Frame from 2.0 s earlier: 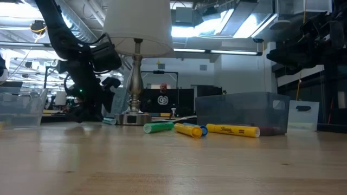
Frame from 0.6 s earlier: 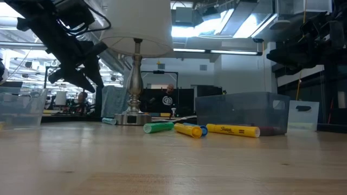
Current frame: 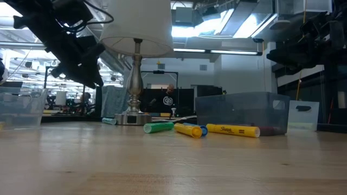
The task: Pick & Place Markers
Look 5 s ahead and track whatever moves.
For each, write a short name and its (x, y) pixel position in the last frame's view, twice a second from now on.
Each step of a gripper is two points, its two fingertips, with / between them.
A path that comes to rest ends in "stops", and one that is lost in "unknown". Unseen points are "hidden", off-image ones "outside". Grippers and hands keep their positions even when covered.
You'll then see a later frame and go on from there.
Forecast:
robot's left gripper: (96, 88)/(103, 86) (96, 90)/(102, 87) (97, 89)/(102, 87) (96, 89)/(100, 86) (100, 85)/(102, 83) (99, 88)/(96, 93) (100, 98)/(97, 105) (98, 75)/(94, 77) (72, 83)/(69, 85) (71, 63)/(70, 63) (57, 61)/(54, 56)
robot's right gripper: (271, 56)/(268, 59) (270, 52)/(268, 55) (271, 36)/(269, 42) (266, 26)/(262, 31) (199, 26)/(199, 31) (162, 63)/(164, 64) (159, 55)/(162, 57) (139, 64)/(142, 64) (118, 78)/(122, 76) (105, 87)/(115, 83) (111, 97)/(120, 94)

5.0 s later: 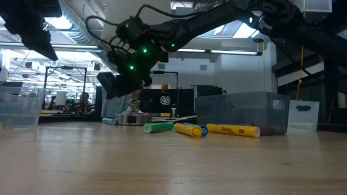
robot's left gripper: (57, 61)/(54, 56) (58, 60)/(55, 55) (62, 62)/(60, 59) (75, 71)/(73, 72) (94, 77)/(93, 80) (105, 99)/(102, 105) (108, 111)/(110, 116) (110, 113)/(114, 118) (107, 117)/(107, 122) (109, 115)/(110, 120) (107, 103)/(108, 105)
robot's right gripper: (111, 97)/(120, 94) (106, 98)/(116, 95) (100, 112)/(109, 108) (111, 102)/(118, 97) (150, 82)/(156, 79) (181, 57)/(186, 59) (188, 64)/(193, 66) (190, 68)/(194, 69) stops

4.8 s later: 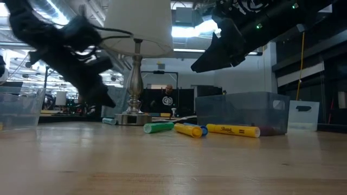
gray translucent bin: (242, 113) (242, 113) (242, 113) (242, 113) (242, 113) (242, 113) (242, 113) (242, 113) (242, 114) (238, 114) (235, 114)
robot's left gripper: (114, 104)/(115, 107) (103, 104)/(106, 105) (108, 108)/(108, 109) (104, 104)/(104, 104) (114, 110)/(114, 110) (121, 112)/(121, 112) (139, 78)/(139, 78) (144, 63)/(140, 61) (145, 62)/(138, 59) stops
robot's right gripper: (191, 69)/(195, 70) (188, 64)/(193, 67) (188, 64)/(193, 67) (189, 66)/(194, 68) (188, 65)/(193, 67) (190, 67)/(195, 71) (197, 85)/(205, 88) (221, 111)/(231, 109) (228, 122)/(235, 116) (229, 137)/(236, 131) (233, 140)/(238, 135)

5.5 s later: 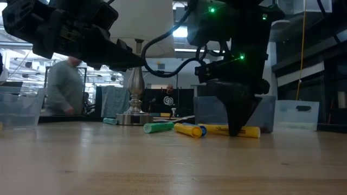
yellow Sharpie highlighter: (229, 131) (216, 102) (201, 69) (203, 52) (216, 50) (221, 42) (248, 58) (274, 71) (279, 90) (278, 97) (280, 103)
robot's right gripper: (233, 138)/(236, 136) (221, 109)/(223, 108) (206, 69)/(207, 68) (208, 59)/(210, 58) (221, 53)/(222, 52) (225, 44)/(227, 44) (251, 61)/(253, 60) (277, 72)/(279, 71) (281, 93)/(284, 91) (279, 99)/(282, 97) (279, 99)/(282, 98)

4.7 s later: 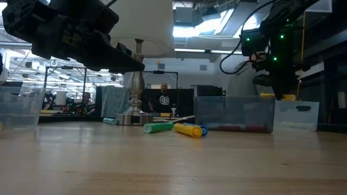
yellow Sharpie highlighter: (278, 97) (281, 107) (285, 117) (287, 126) stops
blue highlighter: (196, 129) (196, 129) (196, 129) (196, 129) (196, 129) (196, 129) (196, 129) (196, 129) (196, 129) (196, 129) (214, 130)
robot's right gripper: (279, 99)/(282, 97) (279, 99)/(282, 98) (276, 100)/(282, 97) (274, 97)/(280, 94) (243, 80)/(249, 79) (209, 55)/(215, 58) (183, 66)/(190, 72) (173, 99)/(180, 101) (183, 109)/(191, 110) (186, 128)/(195, 126) (185, 135)/(193, 132)

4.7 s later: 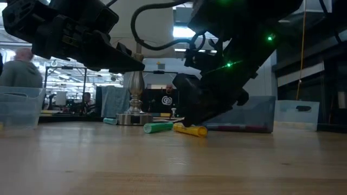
yellow highlighter: (190, 130) (185, 130) (185, 121) (187, 110) (203, 79) (210, 47) (209, 48) (215, 61) (238, 74) (256, 75) (266, 81)
blue highlighter: (196, 129) (227, 131) (230, 130) (227, 129) stops
robot's right gripper: (186, 129)/(195, 127) (184, 139)/(191, 136) (187, 140)/(190, 139) (187, 121)/(189, 121) (203, 81)/(204, 82) (211, 47)/(212, 48) (208, 50)/(210, 50) (214, 64)/(216, 64) (239, 75)/(241, 74) (258, 77)/(260, 75) (267, 83)/(270, 80)

